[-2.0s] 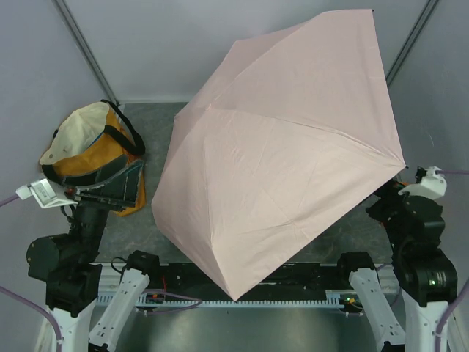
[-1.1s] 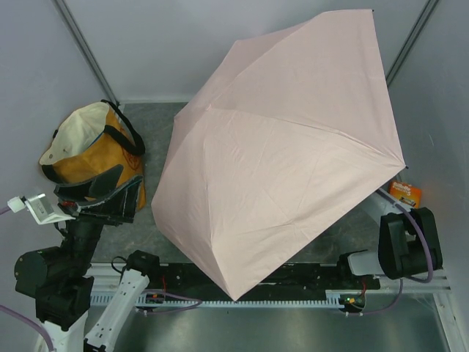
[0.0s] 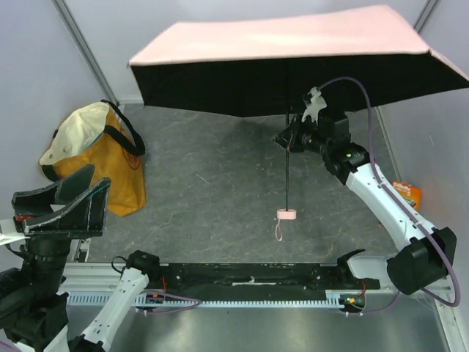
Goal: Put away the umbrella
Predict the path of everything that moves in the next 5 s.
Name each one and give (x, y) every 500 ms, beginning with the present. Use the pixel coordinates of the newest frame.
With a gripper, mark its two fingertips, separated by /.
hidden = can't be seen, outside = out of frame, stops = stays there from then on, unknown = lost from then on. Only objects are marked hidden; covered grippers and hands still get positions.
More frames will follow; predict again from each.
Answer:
pink umbrella with black lining: (297, 70) (305, 62) (297, 59) (283, 60) (273, 62) (241, 58) (248, 72) (261, 68) (265, 72) (276, 72) (288, 78)
robot's left gripper: (92, 161)/(106, 174) (175, 147)/(185, 151) (259, 185)/(260, 189) (269, 182)/(266, 189) (272, 188)/(272, 188) (258, 181)/(258, 181) (254, 186)/(254, 186) (247, 179)/(260, 188) (257, 173)/(266, 177) (265, 176)/(265, 176) (273, 184)/(273, 184)
robot's right gripper: (275, 138)/(275, 138) (267, 123)/(267, 123) (257, 117)/(257, 117) (251, 129)/(251, 129) (245, 135)/(244, 134) (235, 126)/(243, 127) (230, 131)/(234, 130) (232, 130)/(232, 130) (239, 135)/(239, 135) (246, 129)/(252, 130) (263, 94)/(269, 100)

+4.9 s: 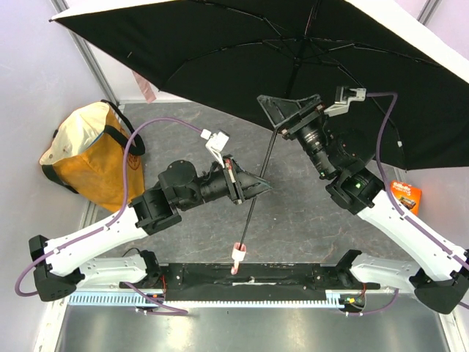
pink umbrella with black lining: (287, 77) (293, 82) (295, 82) (295, 82) (293, 84) (291, 90) (281, 98) (255, 116) (263, 132) (295, 103) (285, 114)
robot's left gripper: (273, 183)/(273, 183) (272, 188)/(272, 188) (271, 188)/(271, 188) (270, 185)/(270, 185) (268, 186)/(268, 186) (269, 193)/(269, 193) (266, 195)/(266, 195) (266, 190)/(266, 190) (264, 167)/(265, 168) (234, 186)/(243, 190) (263, 196)/(271, 196)
robot's right gripper: (262, 95)/(268, 102) (296, 66)/(296, 79) (298, 69)/(298, 76) (295, 73)/(295, 73) (289, 79)/(289, 79) (294, 90)/(294, 91) (286, 90)/(286, 91) (251, 140)/(252, 140) (252, 145)/(252, 145) (274, 123)/(275, 125) (268, 134)/(268, 135)

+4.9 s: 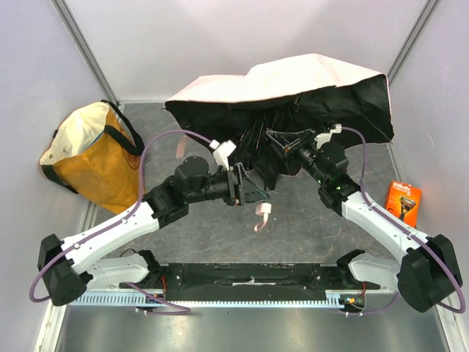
pink umbrella with black lining: (284, 114) (287, 116) (266, 133) (262, 132) (265, 128) (244, 142) (268, 117) (264, 124) (253, 169) (252, 193) (266, 185)
robot's left gripper: (260, 195)/(269, 195) (271, 199)/(271, 199) (260, 193)/(260, 193) (258, 183)/(264, 182) (262, 192)/(262, 192) (253, 185)/(253, 185) (224, 200)/(229, 206) (182, 197)/(187, 208) (169, 186)/(180, 188) (193, 202)/(207, 199) (196, 170)/(208, 169)
robot's right gripper: (268, 134)/(268, 135) (267, 138)/(267, 139) (251, 152)/(252, 153) (250, 148)/(250, 149) (252, 150)/(252, 151) (240, 164)/(240, 165) (258, 141)/(259, 142) (256, 144)/(257, 144) (251, 192)/(252, 192) (254, 214)/(255, 214) (256, 203)/(256, 202)

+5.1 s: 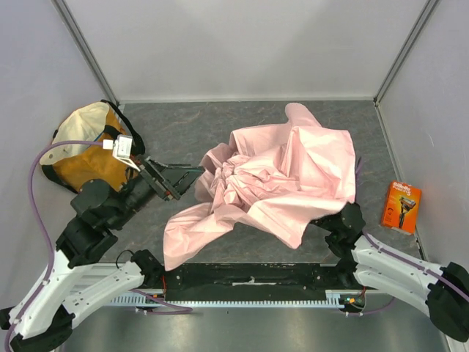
pink umbrella with black lining: (270, 183) (270, 185) (269, 187) (267, 181) (267, 175) (257, 180) (247, 182) (240, 180) (240, 180) (242, 186) (245, 198)
robot's left gripper: (193, 164)/(205, 166) (224, 168)/(233, 182) (228, 168)/(234, 185) (244, 156)/(247, 170) (246, 158)/(247, 159) (236, 158)/(237, 158) (231, 154)/(232, 155) (226, 152)/(228, 152) (223, 152)/(224, 152) (215, 156)/(223, 164) (231, 153)/(240, 169)
robot's right gripper: (258, 202)/(258, 200) (257, 201)/(257, 199) (254, 196)/(254, 195) (249, 194)/(250, 193) (250, 192)/(251, 190) (250, 200)/(255, 187) (250, 214)/(255, 199) (239, 220)/(250, 206) (239, 196)/(239, 196) (254, 193)/(254, 193) (251, 202)/(251, 202)

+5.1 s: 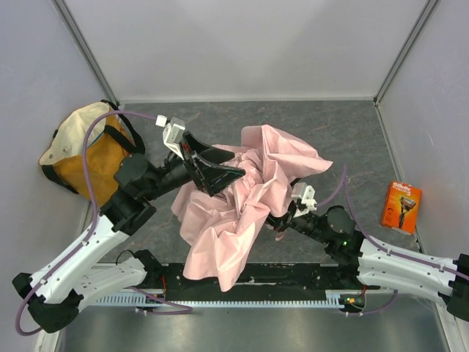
pink umbrella with black lining: (245, 199) (248, 197) (251, 192) (258, 196) (265, 199) (271, 202) (271, 201) (270, 200) (268, 199) (269, 194) (273, 185)
robot's left gripper: (235, 154)/(244, 170) (217, 153)/(229, 168) (238, 158)/(244, 173) (250, 164)/(250, 171) (241, 167)/(243, 186) (180, 171)/(189, 185) (249, 177)/(249, 179) (218, 181)/(222, 190) (214, 152)/(225, 156) (264, 160)/(267, 161) (187, 162)/(200, 169)
robot's right gripper: (250, 204)/(250, 204) (251, 203)/(251, 203) (249, 199)/(249, 199) (246, 200)/(246, 200) (253, 195)/(253, 195) (268, 201)/(268, 201) (263, 200)/(263, 200) (264, 196)/(264, 196) (263, 199)/(263, 199) (259, 191)/(259, 191) (274, 179)/(274, 179)

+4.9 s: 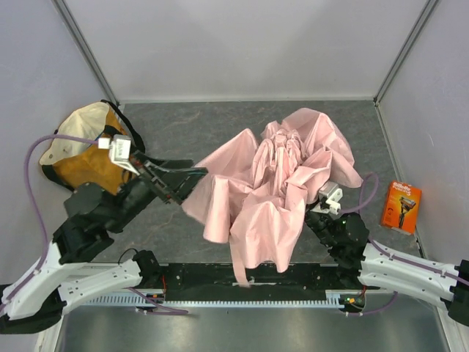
pink umbrella with black lining: (273, 187) (274, 172) (272, 170) (270, 167) (272, 165) (269, 167) (262, 170) (255, 168) (245, 164) (240, 173) (240, 182)
robot's left gripper: (196, 160)/(209, 167) (217, 181)/(223, 190) (245, 174)/(251, 180) (248, 155)/(261, 164) (236, 149)/(256, 156) (247, 144)/(267, 151) (257, 142)/(266, 147) (254, 142)/(258, 144) (229, 133)/(233, 136) (237, 147)/(240, 152) (244, 161)/(245, 166)
robot's right gripper: (273, 179)/(273, 179) (270, 179)/(270, 179) (267, 180)/(267, 180) (260, 184)/(260, 184) (256, 184)/(256, 184) (251, 188)/(251, 188) (249, 194)/(249, 194) (249, 197)/(256, 187) (276, 213)/(289, 203) (265, 189)/(272, 180) (249, 182)/(249, 182)

